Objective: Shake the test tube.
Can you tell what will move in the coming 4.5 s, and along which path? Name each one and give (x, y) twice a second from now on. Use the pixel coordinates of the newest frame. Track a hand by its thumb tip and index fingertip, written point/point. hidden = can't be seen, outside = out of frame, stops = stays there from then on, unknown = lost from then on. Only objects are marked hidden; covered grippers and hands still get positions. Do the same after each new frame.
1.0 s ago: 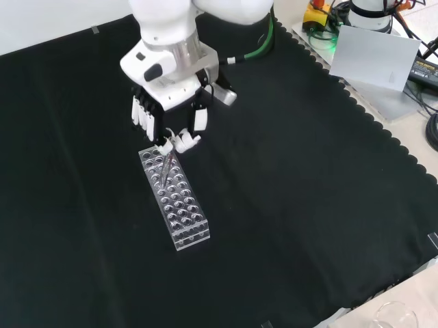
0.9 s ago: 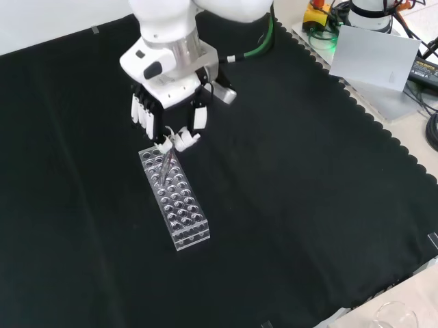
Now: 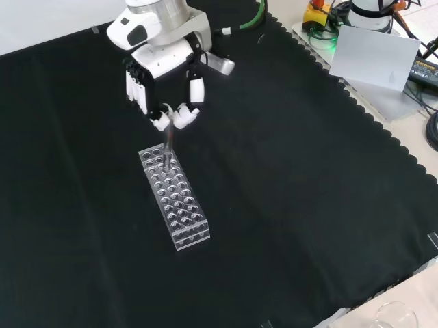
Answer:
clear glass test tube: (168, 143) (196, 155) (167, 115) (146, 76) (150, 101) (151, 128) (173, 140) (169, 139) (165, 138) (162, 137)
white five-fingered robot hand: (175, 120)/(165, 123) (203, 127)/(193, 132) (173, 92)/(164, 96) (153, 59)/(144, 61) (157, 82)/(148, 85) (160, 105)/(150, 108) (180, 117)/(170, 120) (175, 117)/(166, 121) (171, 117)/(162, 121) (168, 117)/(159, 121)

